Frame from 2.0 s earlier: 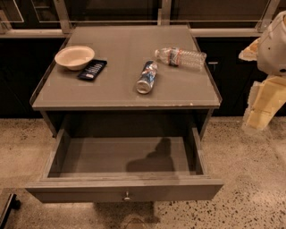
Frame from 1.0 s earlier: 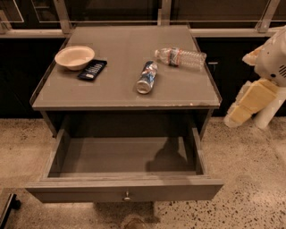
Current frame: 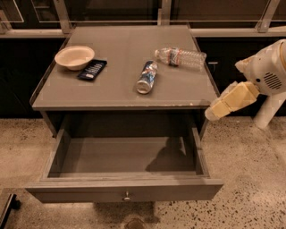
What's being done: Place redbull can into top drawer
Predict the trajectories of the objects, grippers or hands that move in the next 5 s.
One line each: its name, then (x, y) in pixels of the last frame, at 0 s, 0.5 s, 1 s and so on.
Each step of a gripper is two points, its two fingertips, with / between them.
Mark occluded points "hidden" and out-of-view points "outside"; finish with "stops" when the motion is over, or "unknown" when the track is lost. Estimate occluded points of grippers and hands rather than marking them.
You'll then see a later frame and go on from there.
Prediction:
blue and silver Red Bull can: (147, 77) (147, 77) (147, 77) (147, 77) (147, 77) (147, 77) (147, 77) (147, 77) (147, 77) (144, 75) (140, 72)
robot gripper: (208, 115)/(237, 65) (187, 102)/(217, 61) (173, 91)/(203, 57) (167, 88)/(198, 57) (161, 85)/(192, 58) (148, 84)/(178, 58) (136, 83)/(165, 57) (133, 87)/(159, 63) (130, 89)/(155, 66) (132, 86)/(151, 67) (135, 82)/(147, 71)

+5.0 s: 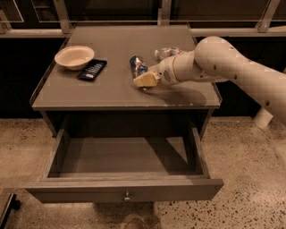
blue and silver Red Bull can: (140, 72) (140, 71) (146, 71) (156, 72) (167, 72) (171, 90) (176, 107) (173, 119) (171, 130) (166, 141) (162, 146)
robot gripper: (135, 82)/(147, 71) (136, 81)/(147, 70) (145, 80)/(156, 68) (159, 78)/(170, 65) (173, 76)/(184, 61) (181, 93)/(190, 78) (188, 110)/(196, 94) (184, 122)/(191, 107) (179, 133)/(187, 120) (174, 143)/(182, 132) (170, 148)/(178, 137)

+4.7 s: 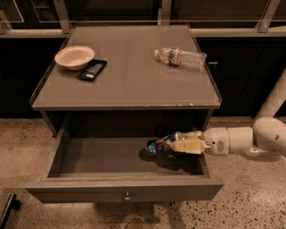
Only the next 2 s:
blue and silver Red Bull can: (164, 144) (162, 147) (164, 150) (170, 153) (175, 157)
robot gripper: (172, 146)/(180, 135) (169, 149)/(177, 138) (170, 152)/(176, 139) (172, 154)/(177, 137) (174, 157)/(177, 136)

